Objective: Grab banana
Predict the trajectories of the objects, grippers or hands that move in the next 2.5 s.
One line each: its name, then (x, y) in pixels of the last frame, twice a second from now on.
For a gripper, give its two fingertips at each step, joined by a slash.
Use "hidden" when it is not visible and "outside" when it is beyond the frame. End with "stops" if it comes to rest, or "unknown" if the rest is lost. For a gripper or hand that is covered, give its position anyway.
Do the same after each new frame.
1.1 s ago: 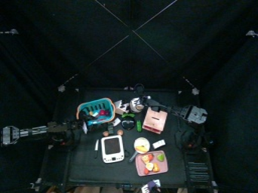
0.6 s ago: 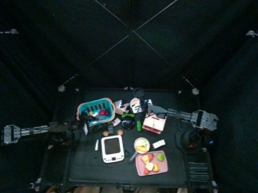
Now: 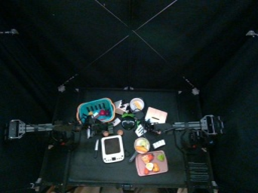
right gripper: (137, 134)/(135, 124) (141, 150)/(135, 139) (143, 156)/(135, 145) stops

